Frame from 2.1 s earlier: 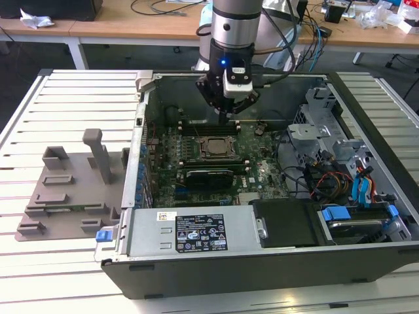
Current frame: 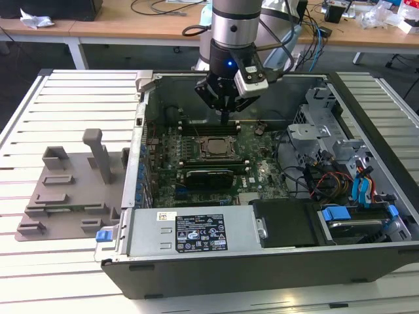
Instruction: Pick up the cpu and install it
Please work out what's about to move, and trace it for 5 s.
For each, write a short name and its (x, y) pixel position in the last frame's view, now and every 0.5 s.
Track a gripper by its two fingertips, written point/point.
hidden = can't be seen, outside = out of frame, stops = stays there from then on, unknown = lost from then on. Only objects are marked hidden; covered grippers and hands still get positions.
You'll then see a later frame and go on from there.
gripper: (224, 124)/(224, 124) (224, 124)/(224, 124) (225, 124)/(224, 124) (225, 124)/(224, 124) (225, 124)/(224, 124) (225, 123)/(225, 123) (222, 123)/(222, 123) (212, 124)/(212, 124) (207, 124)/(207, 124) (203, 124)/(202, 124) (195, 124)/(195, 124)

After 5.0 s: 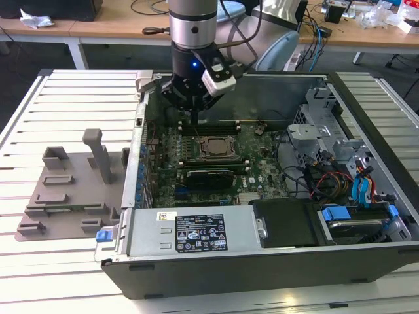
metal CPU socket lever: (194, 127) (194, 127) (194, 127) (195, 127) (196, 126) (197, 126) (199, 126) (200, 126) (209, 129) (213, 131) (213, 131)
gripper: (195, 124)/(195, 124) (185, 123)/(184, 123) (185, 120)/(185, 120) (187, 120)/(187, 120) (189, 120)/(189, 120) (192, 120)/(192, 120) (195, 120)/(194, 120) (198, 120)/(198, 120) (201, 120)/(201, 120) (203, 120)/(203, 120) (203, 124)/(203, 124)

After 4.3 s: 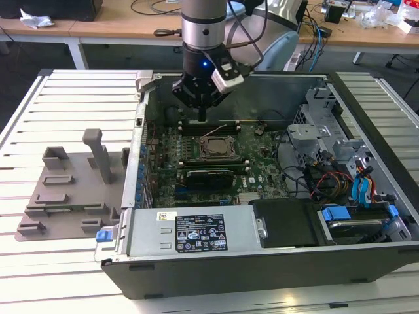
gripper: (202, 120)/(202, 120) (203, 122)/(203, 122) (203, 126)/(203, 126) (203, 127)/(203, 127) (203, 128)/(203, 128) (203, 129)/(203, 129) (209, 130)/(209, 130) (213, 131)/(213, 131) (217, 133)/(217, 133) (221, 135)/(220, 135) (222, 136)/(222, 136)

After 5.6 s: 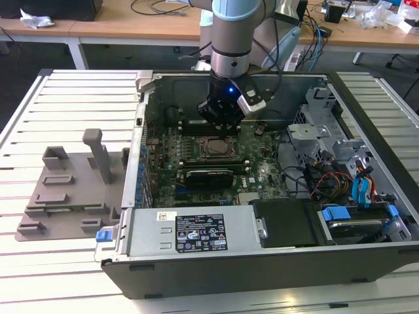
gripper: (223, 135)/(222, 135) (223, 134)/(223, 134) (223, 136)/(223, 136) (223, 139)/(223, 139) (224, 139)/(223, 139) (224, 137)/(224, 137) (224, 135)/(224, 135) (224, 133)/(224, 133) (225, 131)/(225, 131) (225, 128)/(225, 128) (226, 121)/(226, 121)

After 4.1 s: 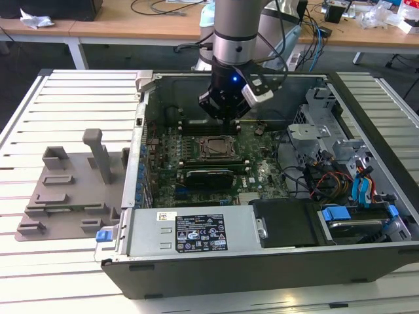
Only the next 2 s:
gripper: (225, 130)/(225, 130) (225, 127)/(225, 127) (226, 120)/(226, 121) (227, 118)/(226, 118) (227, 115)/(227, 115)

